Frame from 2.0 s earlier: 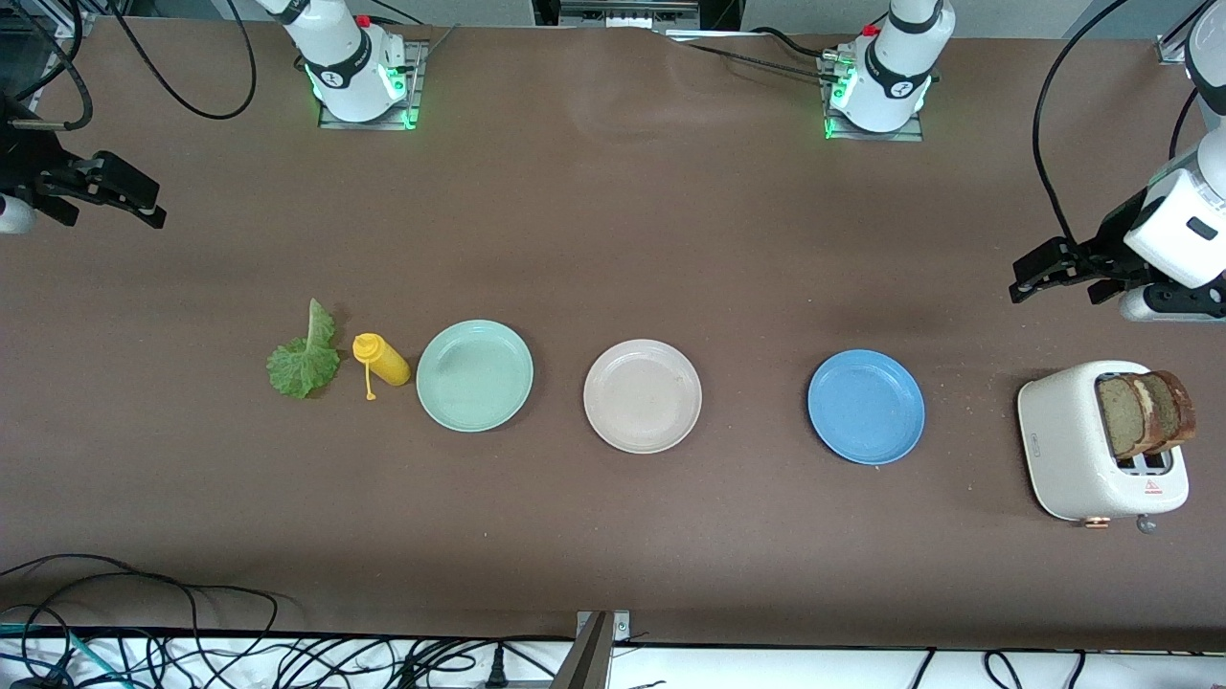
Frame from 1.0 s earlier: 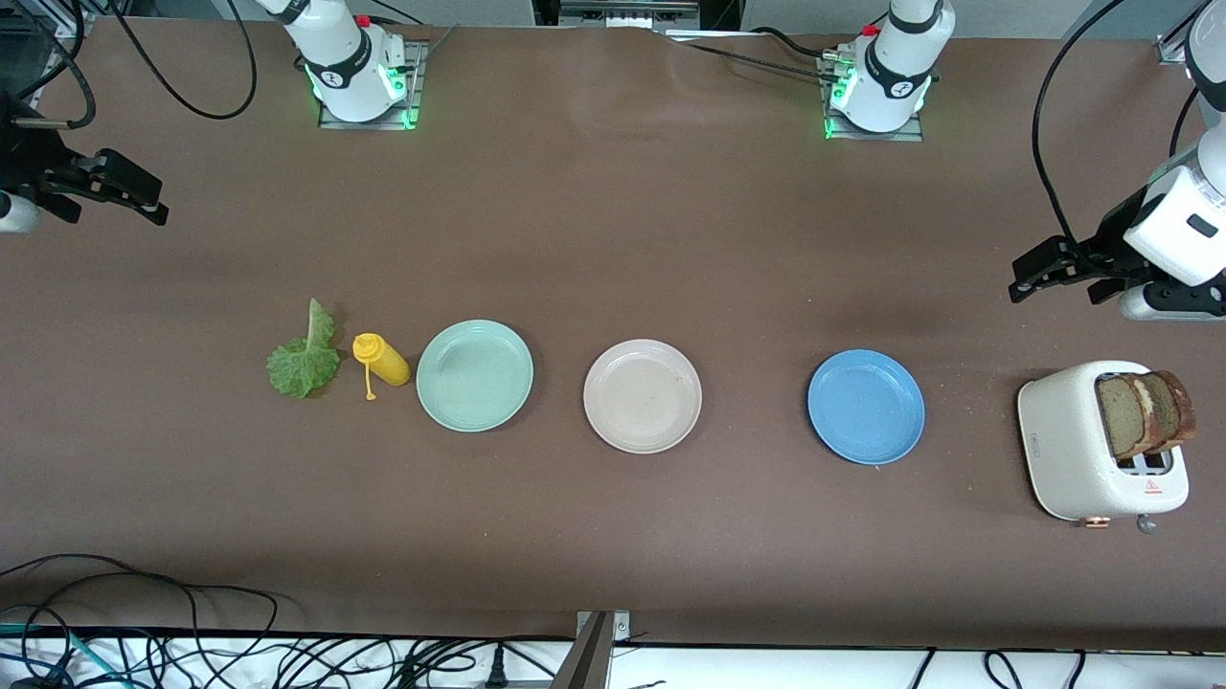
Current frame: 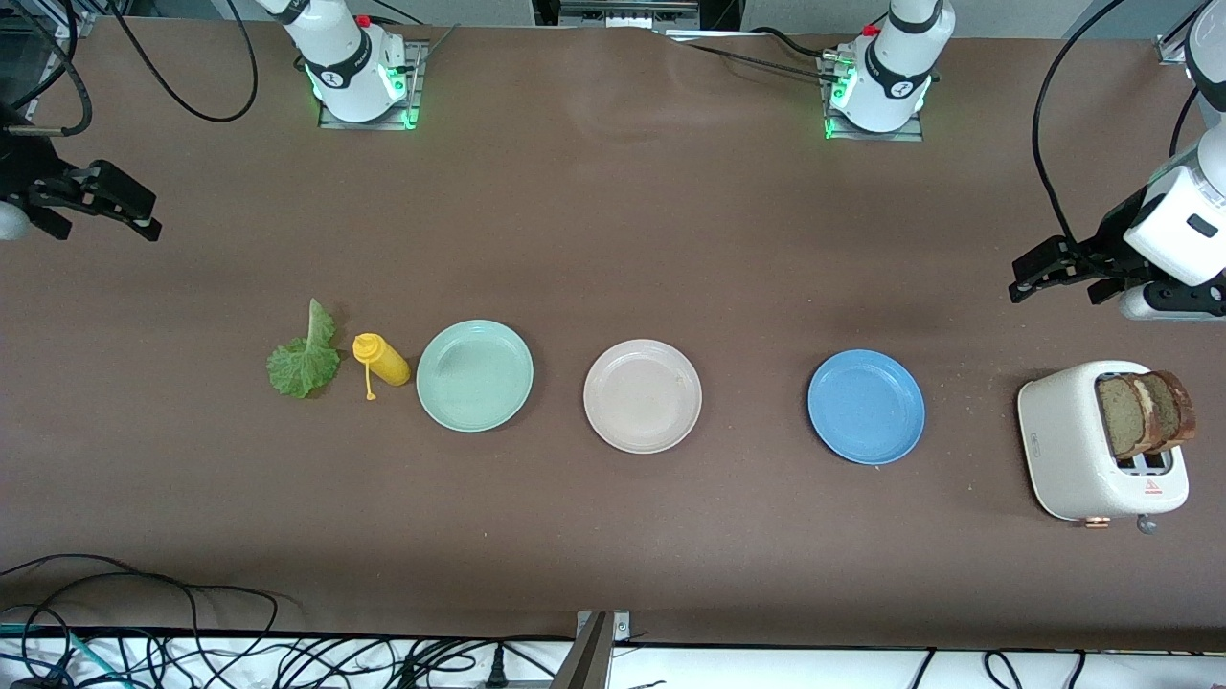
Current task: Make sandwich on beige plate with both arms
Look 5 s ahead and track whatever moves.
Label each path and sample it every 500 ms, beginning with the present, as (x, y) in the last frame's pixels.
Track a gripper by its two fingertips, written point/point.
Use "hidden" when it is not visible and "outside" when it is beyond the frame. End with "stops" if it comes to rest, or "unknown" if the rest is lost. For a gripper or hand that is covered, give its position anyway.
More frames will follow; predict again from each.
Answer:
robot's left gripper: (1013, 295)/(1087, 296) (1013, 295)/(1087, 296) (1015, 295)/(1088, 296) (1014, 295)/(1087, 296) (1018, 299)/(1095, 300) (1021, 300)/(1098, 300) (1024, 300)/(1100, 300) (1022, 301)/(1099, 301) (1024, 301)/(1100, 301) (1034, 304)/(1110, 303) (1081, 318)/(1157, 318)

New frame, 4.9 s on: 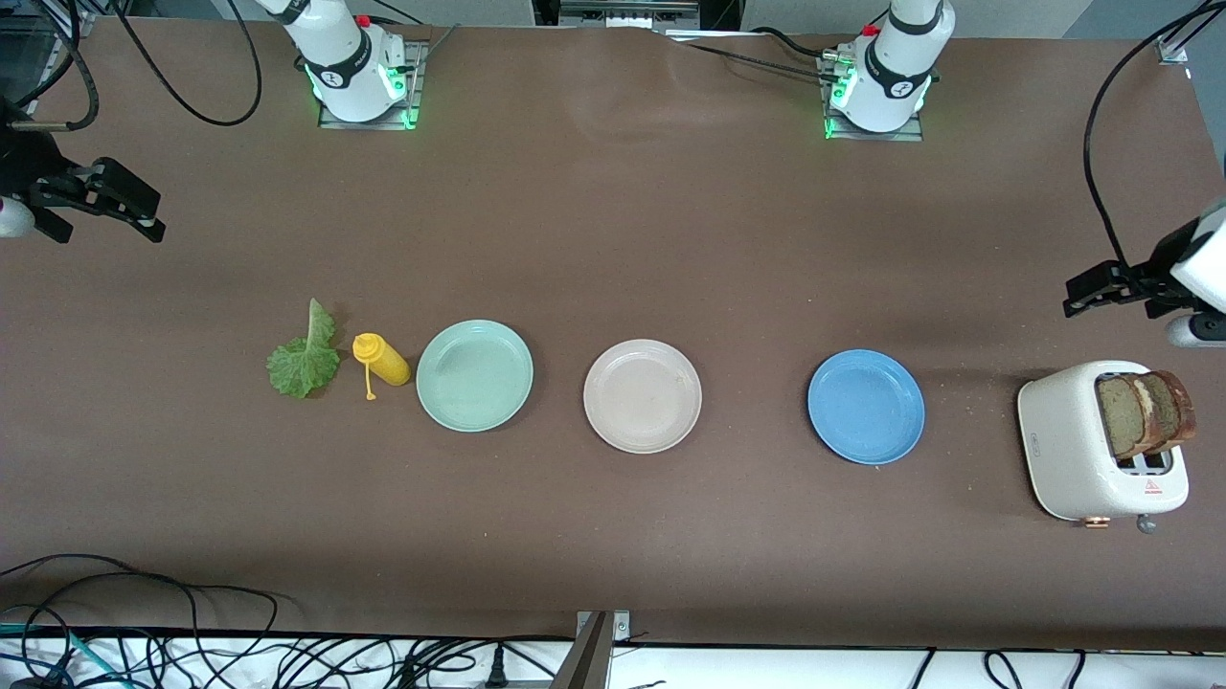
light brown bread slice: (1121, 415) (1121, 415) (1121, 415) (1121, 415) (1121, 415) (1121, 415) (1140, 411) (1140, 397) (1015, 368) (832, 358) (731, 372)
robot's left gripper: (1068, 310)/(1143, 311) (1102, 347)/(1178, 346) (1107, 396)/(1180, 394) (1109, 413)/(1176, 410) (1112, 412)/(1161, 410) (1125, 412)/(1139, 411) (1156, 417)/(1166, 417) (1184, 381)/(1192, 381) (1041, 360)/(1048, 360) (843, 341)/(848, 340) (707, 380)/(711, 378)

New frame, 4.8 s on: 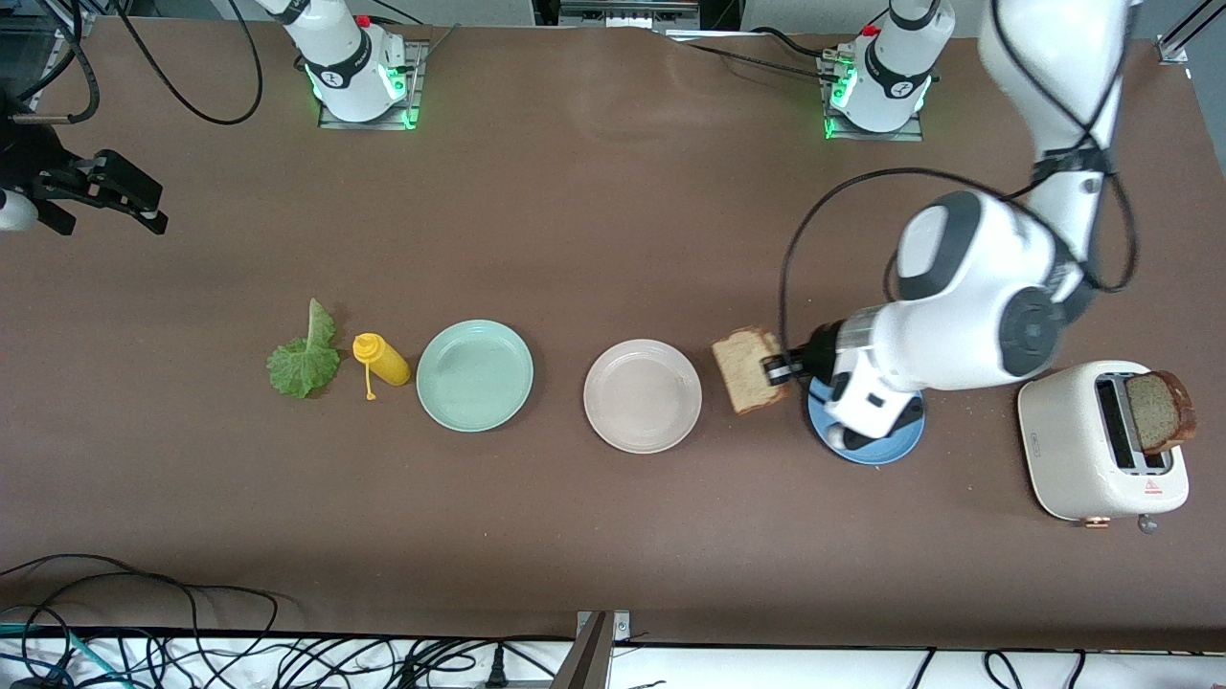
light brown bread slice: (751, 369) (709, 374) (667, 379) (625, 384) (627, 388) (636, 387) stops
robot's left gripper: (766, 363)/(771, 361) (667, 393)/(671, 391) (643, 380)/(647, 377) (631, 373)/(635, 371) (627, 378)/(643, 370) (628, 373)/(665, 355) (642, 367)/(684, 349) (709, 382)/(757, 363) (831, 380)/(886, 363) (945, 359)/(1013, 351) (984, 346)/(1054, 345)
robot's right gripper: (74, 228)/(159, 227) (97, 223)/(183, 219) (106, 223)/(192, 218) (113, 230)/(197, 225) (121, 232)/(204, 230) (134, 223)/(213, 223) (161, 239)/(231, 242) (225, 281)/(281, 287) (275, 310)/(323, 316) (296, 320)/(318, 324) (293, 322)/(296, 322)

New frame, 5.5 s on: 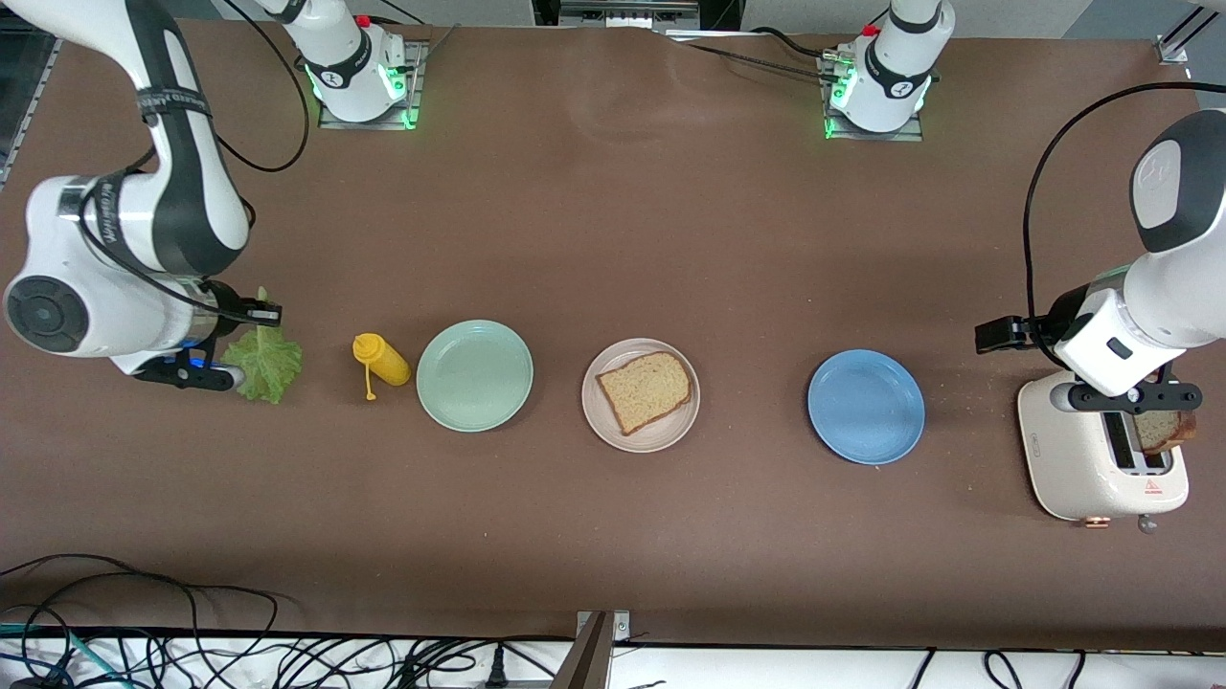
green lettuce leaf: (262, 354) (270, 345) (419, 348) (528, 368) (611, 382) (638, 386) stops
robot's left gripper: (980, 345)/(1049, 344) (980, 344)/(1049, 344) (980, 345)/(1050, 344) (981, 345)/(1050, 344) (981, 345)/(1050, 344) (981, 345)/(1050, 344) (981, 345)/(1050, 344) (981, 345)/(1050, 344) (989, 346)/(1059, 344) (1072, 346)/(1150, 344) (1162, 362)/outside
robot's right gripper: (263, 308)/(266, 308) (277, 292)/(280, 293) (445, 301)/(448, 302) (577, 345)/(578, 347) (662, 362)/(663, 364) (673, 370)/(678, 382) (654, 351)/(679, 388) (579, 322)/(624, 354) (448, 317)/(506, 338) (313, 309)/(381, 312) (242, 320)/(305, 304)

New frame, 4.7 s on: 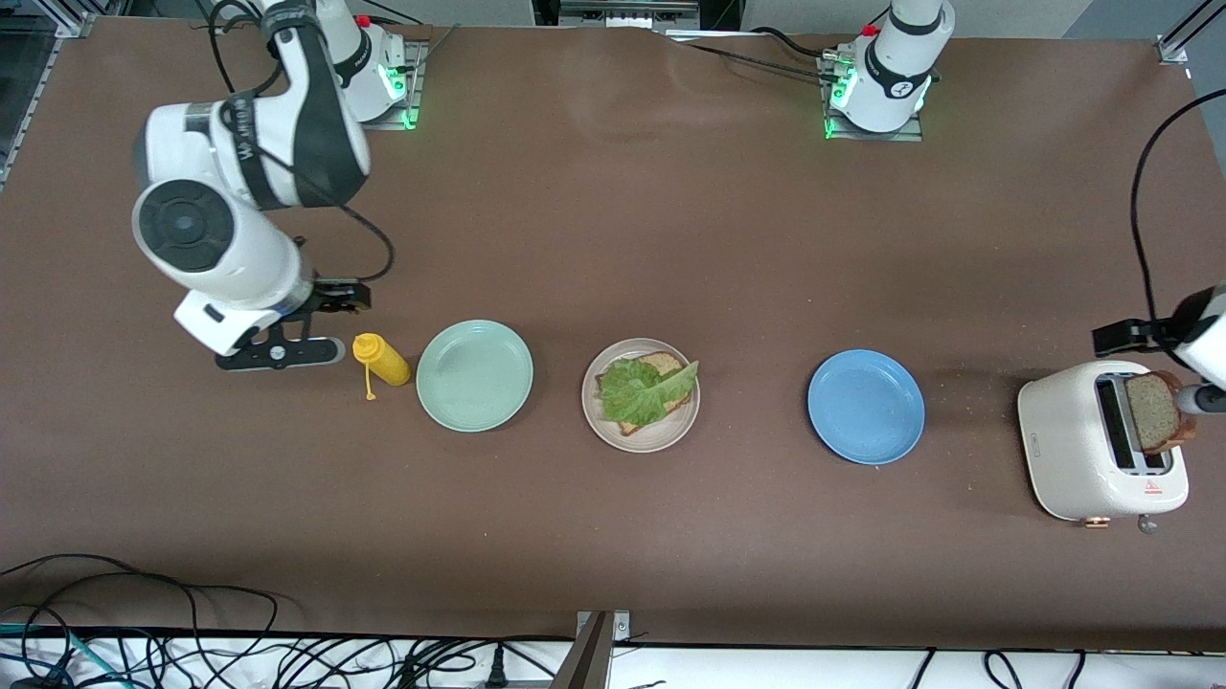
dark-crusted bread slice: (1155, 411) (1155, 411) (1155, 411) (1155, 411) (1155, 411) (1155, 411) (1157, 407) (1170, 390) (1177, 365) (1170, 353) (1160, 345)
yellow mustard bottle: (381, 358) (381, 358) (381, 358) (381, 358) (381, 358) (381, 358) (380, 365) (374, 382) (395, 410) (440, 406) (488, 393)
robot's left gripper: (1100, 348)/(1180, 347) (1172, 373)/outside (1166, 408)/outside (1152, 426)/(1221, 428) (1166, 426)/(1201, 427) (1178, 427)/(1185, 428) (1170, 422)/(1177, 422) (1197, 397)/(1205, 397) (1215, 374)/(1223, 375) (1212, 357)/(1220, 357) (1192, 355)/(1200, 355)
robot's right gripper: (281, 313)/(349, 309) (227, 323)/(283, 302) (242, 325)/(274, 288) (274, 346)/(290, 298) (326, 371)/(335, 320) (366, 383)/(375, 331) (390, 380)/(395, 352) (386, 383)/(388, 369) (397, 417)/(398, 414) (469, 410)/(470, 407) (491, 399)/(493, 397)

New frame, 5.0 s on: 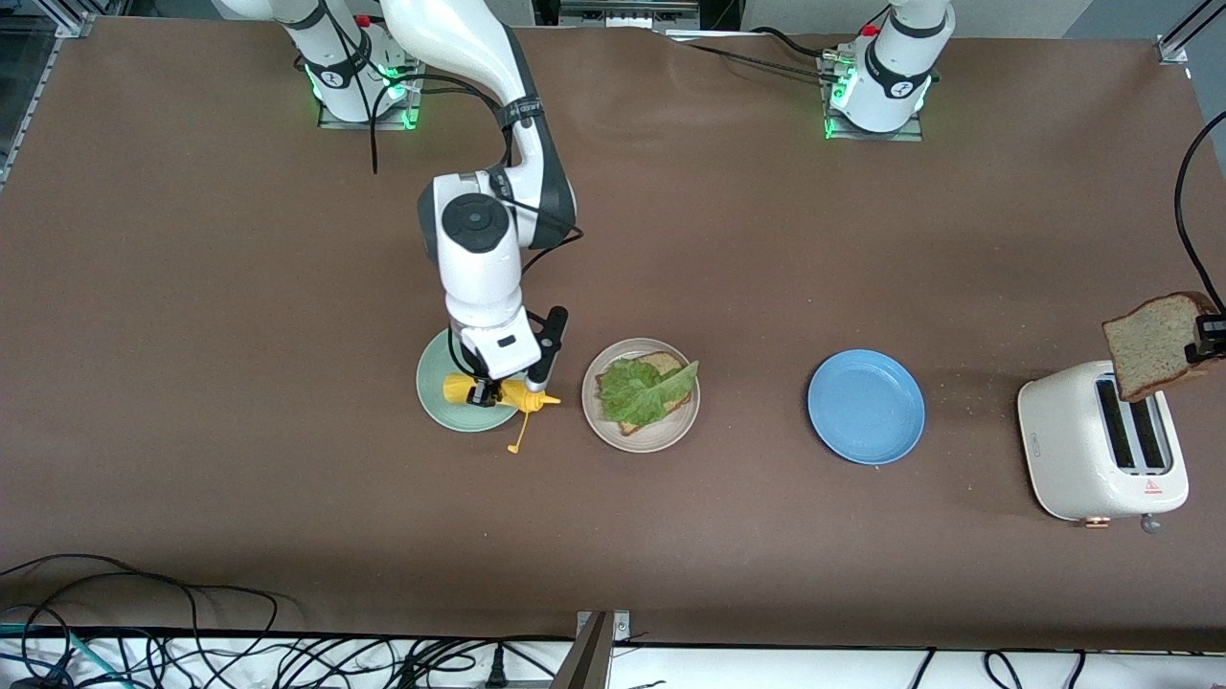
yellow mustard bottle: (492, 392) (508, 384) (510, 367) (478, 379) (446, 391) (419, 396) (398, 390) (378, 384) (373, 380) stops
robot's right gripper: (492, 400)/(494, 397) (505, 395)/(505, 392) (509, 374)/(508, 371) (490, 379)/(490, 376) (455, 392)/(456, 389) (418, 409)/(419, 406) (375, 399)/(376, 395) (384, 386)/(384, 382) (380, 375)/(380, 371) (386, 373)/(386, 370) (379, 391)/(380, 358)

